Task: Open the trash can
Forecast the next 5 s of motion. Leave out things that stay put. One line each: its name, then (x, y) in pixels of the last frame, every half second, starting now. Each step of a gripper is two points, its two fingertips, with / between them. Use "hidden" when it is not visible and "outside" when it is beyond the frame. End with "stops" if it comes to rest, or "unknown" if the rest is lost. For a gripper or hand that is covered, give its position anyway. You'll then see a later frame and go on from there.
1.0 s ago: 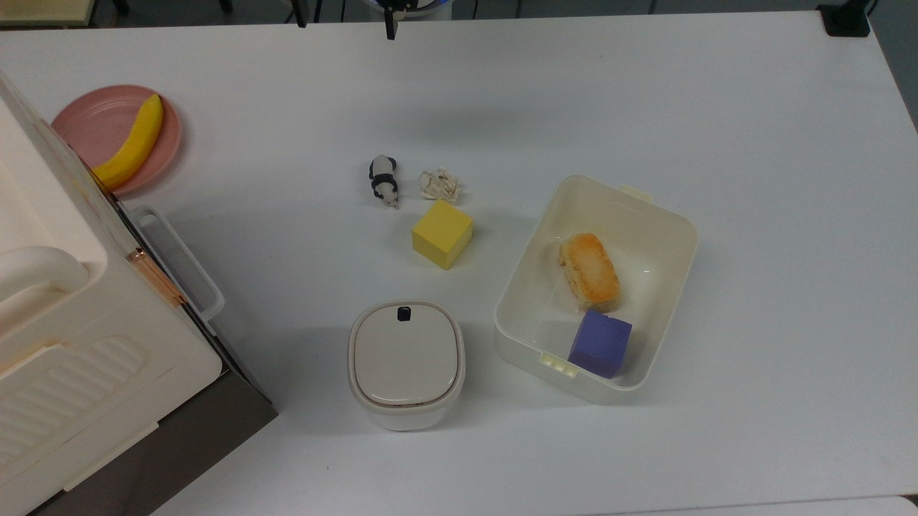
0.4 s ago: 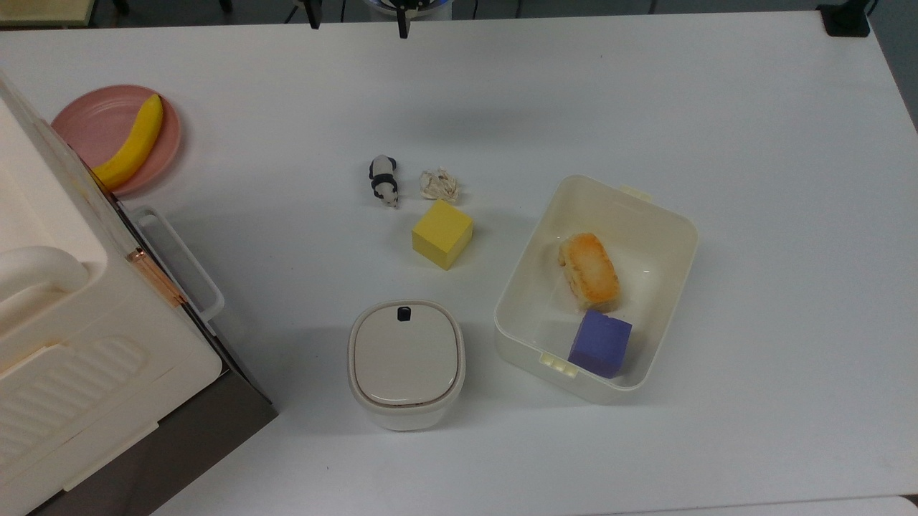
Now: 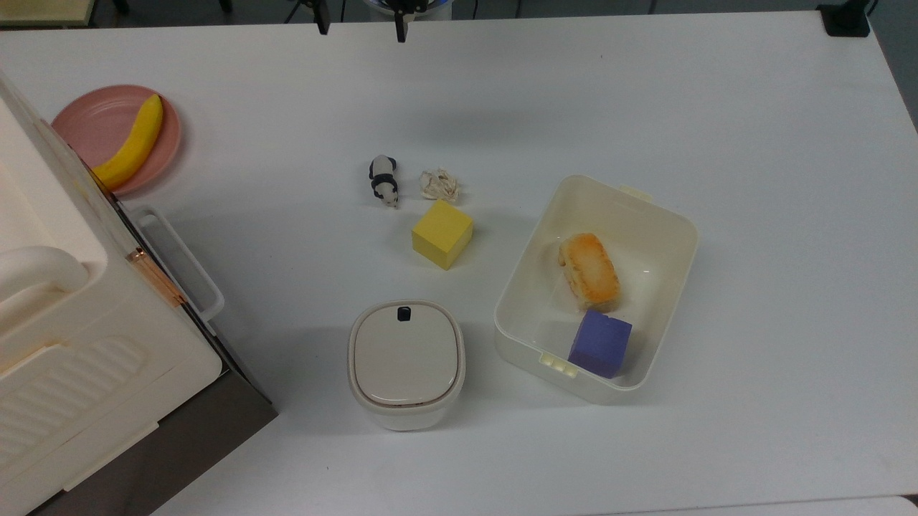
white trash can lid: (406, 354) (406, 354) (406, 354) (406, 354) (406, 354) (406, 354) (406, 355) (406, 356) (404, 380) stops
gripper: (328, 32)/(399, 39) (372, 66)/(375, 66) (398, 134)/(398, 134) (418, 241)/(419, 241) (402, 307)/(403, 307) (402, 316)/(402, 316) (401, 321)/(401, 321) (395, 319)/(395, 319) (356, 241)/(364, 241) (344, 108)/(405, 112) (312, 47)/(395, 54)

